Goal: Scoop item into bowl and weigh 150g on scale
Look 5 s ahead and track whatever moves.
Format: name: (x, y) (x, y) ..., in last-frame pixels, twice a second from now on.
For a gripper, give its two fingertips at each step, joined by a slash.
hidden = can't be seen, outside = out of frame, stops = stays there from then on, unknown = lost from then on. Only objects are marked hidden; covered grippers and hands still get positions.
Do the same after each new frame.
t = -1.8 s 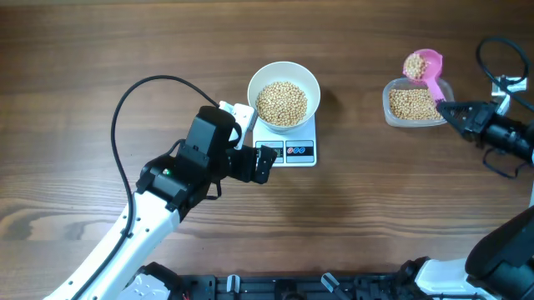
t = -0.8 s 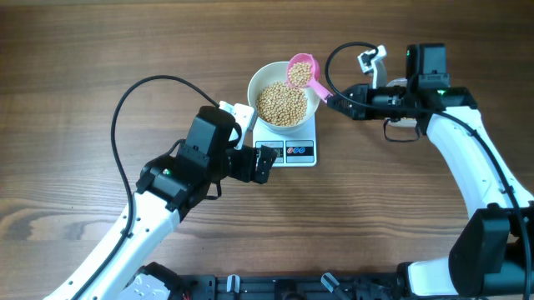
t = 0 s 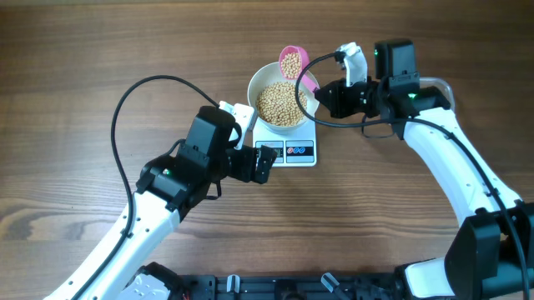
pink plastic scoop: (296, 67) (289, 81) (289, 82) (288, 83) (288, 85) (289, 84) (291, 82) (293, 81) (295, 80) (292, 81) (294, 77)
robot's right gripper: (317, 94)/(318, 94) (312, 105)/(312, 105) (312, 107)/(312, 106) (312, 107)/(312, 107) (312, 107)/(312, 107) (316, 111)/(317, 110) (318, 104)/(318, 104) (318, 106)/(318, 105) (321, 104)/(321, 104) (319, 105)/(319, 105) (327, 95)/(327, 95)

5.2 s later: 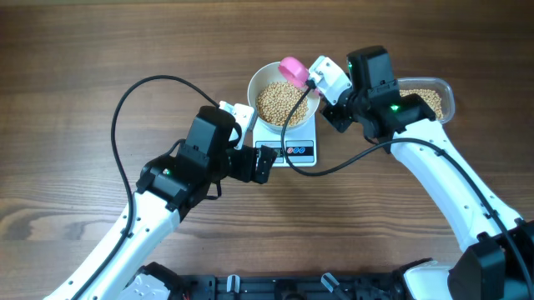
pink plastic scoop: (295, 74) (293, 66) (314, 66) (371, 79) (428, 92) (426, 101) (422, 99) (417, 103) (411, 102) (406, 102) (405, 103)
robot's right gripper: (325, 96)/(325, 96) (318, 99)/(318, 98) (338, 62)/(338, 62) (453, 90)/(453, 90) (439, 116)/(440, 116) (437, 124)/(438, 124) (435, 122)/(435, 122) (428, 129)/(429, 129) (416, 130)/(417, 130) (411, 130)/(411, 130) (410, 130)/(410, 130)

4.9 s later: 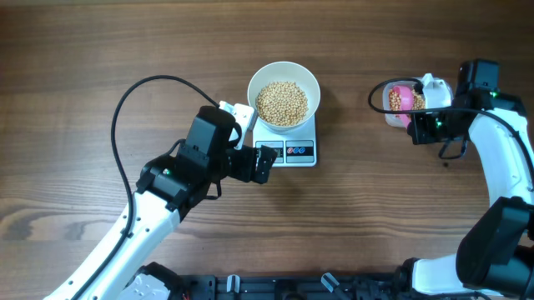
pink plastic scoop: (404, 103) (411, 103) (415, 102) (419, 99) (428, 95) (415, 85) (354, 67) (297, 71) (295, 71) (292, 71) (291, 67)
robot's right gripper: (410, 130)/(410, 130) (419, 130)/(420, 130) (420, 127)/(420, 127) (428, 126)/(428, 126) (429, 124)/(429, 124) (441, 114)/(441, 114) (364, 97)/(364, 97) (318, 102)/(318, 102) (314, 102)/(314, 101) (322, 98)/(322, 98) (322, 95)/(322, 94)

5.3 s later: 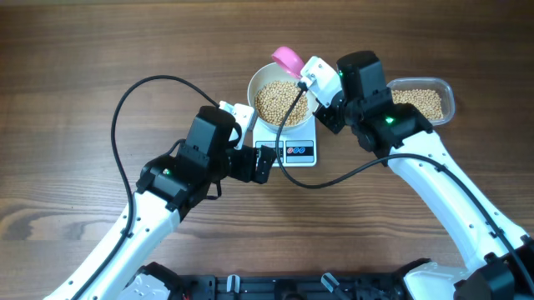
pink plastic scoop: (290, 64) (356, 43) (386, 59) (407, 83) (421, 102) (409, 100) (415, 98) (415, 90) (415, 72) (335, 64) (301, 70)
robot's right gripper: (321, 92)/(321, 92) (350, 80)/(350, 80) (434, 106)/(435, 106) (442, 122)/(442, 122) (432, 128)/(432, 128) (413, 132)/(413, 132) (427, 127)/(427, 127) (433, 125)/(433, 125) (435, 110)/(435, 110) (350, 97)/(350, 97) (319, 104)/(319, 104)

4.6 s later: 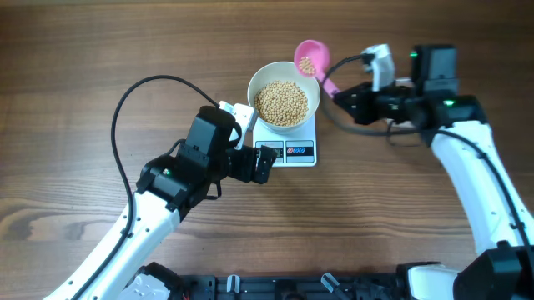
pink plastic scoop: (315, 63) (297, 72) (290, 74) (290, 75) (314, 68) (354, 57) (394, 46) (421, 61) (437, 78) (443, 89) (434, 93)
robot's right gripper: (336, 97)/(336, 97) (316, 106)/(316, 105) (318, 104)/(319, 104) (319, 105)/(319, 104) (319, 105)/(319, 104) (323, 95)/(323, 95) (390, 78)/(390, 78) (421, 91)/(421, 91) (438, 115)/(438, 115) (447, 119)/(447, 119) (438, 121)/(439, 121)

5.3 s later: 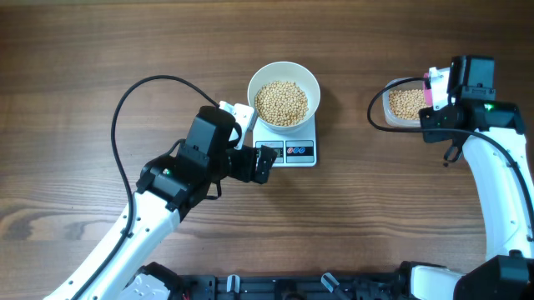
pink plastic scoop: (431, 92) (406, 94) (392, 60) (377, 25) (388, 11) (415, 11) (436, 28) (431, 100) (437, 107) (425, 111) (415, 111)
robot's right gripper: (441, 121)/(441, 121) (417, 123)/(417, 123) (385, 64)/(385, 64) (380, 53)/(380, 52) (390, 49)/(390, 49) (395, 38)/(395, 38) (437, 72)/(437, 72) (425, 115)/(425, 115) (431, 116)/(431, 117) (426, 113)/(427, 118) (420, 109)/(435, 149)

